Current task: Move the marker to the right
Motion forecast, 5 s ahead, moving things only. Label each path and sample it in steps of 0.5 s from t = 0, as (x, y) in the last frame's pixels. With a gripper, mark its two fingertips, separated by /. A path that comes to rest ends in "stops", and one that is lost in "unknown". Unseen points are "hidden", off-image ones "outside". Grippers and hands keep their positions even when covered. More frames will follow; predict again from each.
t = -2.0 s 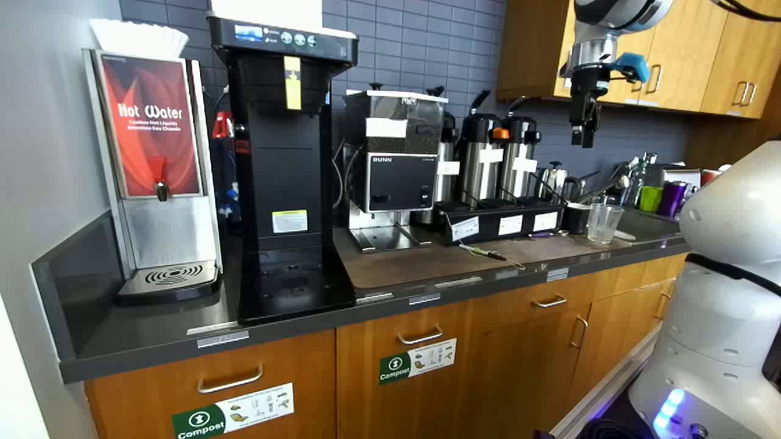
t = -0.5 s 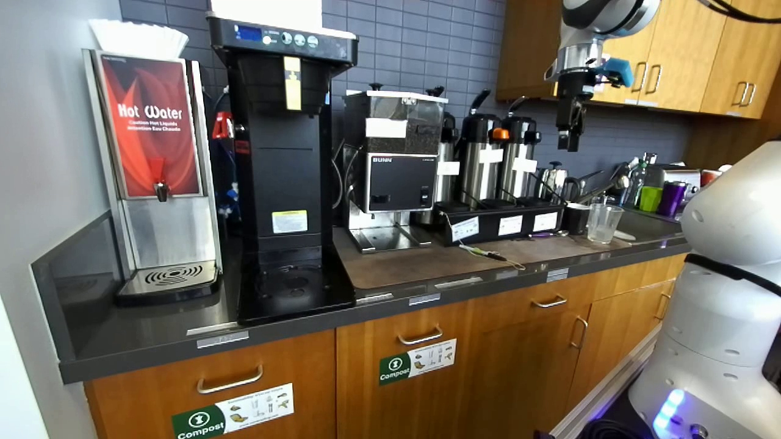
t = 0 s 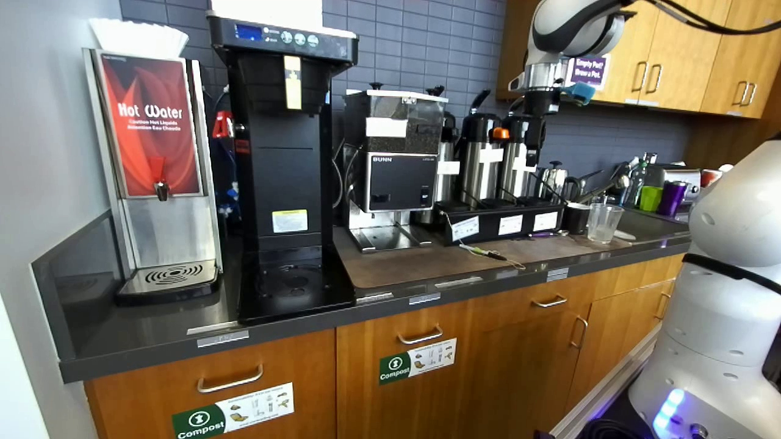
black robot gripper: (530, 165)/(533, 167) (516, 184)/(515, 189) (512, 196)/(508, 202) (503, 212)/(498, 219) (494, 229)/(488, 237) (488, 240)/(480, 248) (485, 244)/(476, 253) (484, 248)/(476, 255) (483, 250)/(477, 255) (481, 249)/(478, 253) (482, 239)/(479, 244)

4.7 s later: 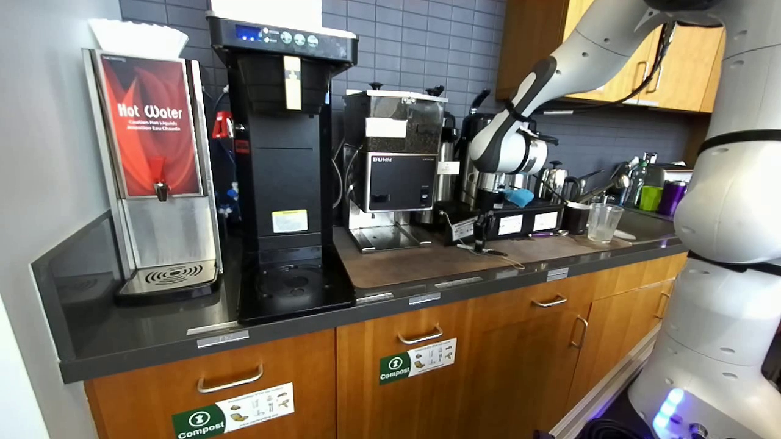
marker with black cap: (491, 251) (491, 235) (492, 219) (494, 203) (510, 200) (527, 197) (540, 195) (546, 203) (546, 216) (544, 230) (542, 237)
black robot gripper: (481, 248)/(477, 252) (483, 232)/(480, 237) (486, 217)/(483, 221) (489, 202)/(487, 206) (507, 200)/(504, 203) (524, 197)/(521, 201) (537, 195)/(537, 198) (541, 203)/(542, 206) (540, 216)/(542, 219) (538, 230)/(540, 233) (530, 227)/(534, 231)

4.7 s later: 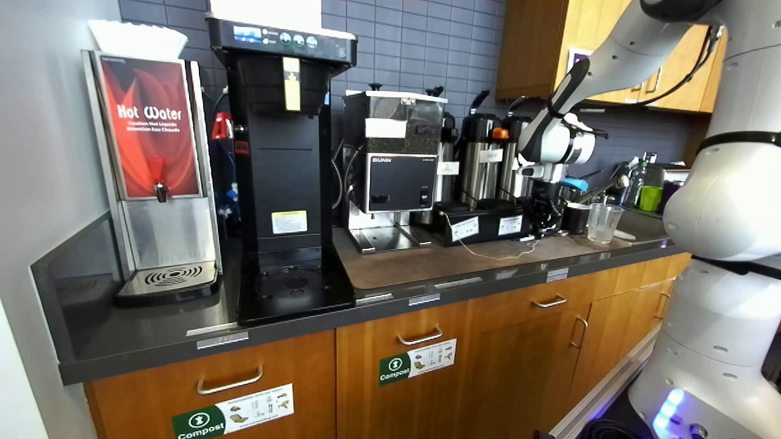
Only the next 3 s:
black robot gripper: (537, 234)/(539, 238) (527, 223)/(532, 228) (517, 213)/(524, 218) (509, 202)/(519, 208) (535, 195)/(548, 201) (561, 188)/(577, 194) (583, 182)/(602, 188)

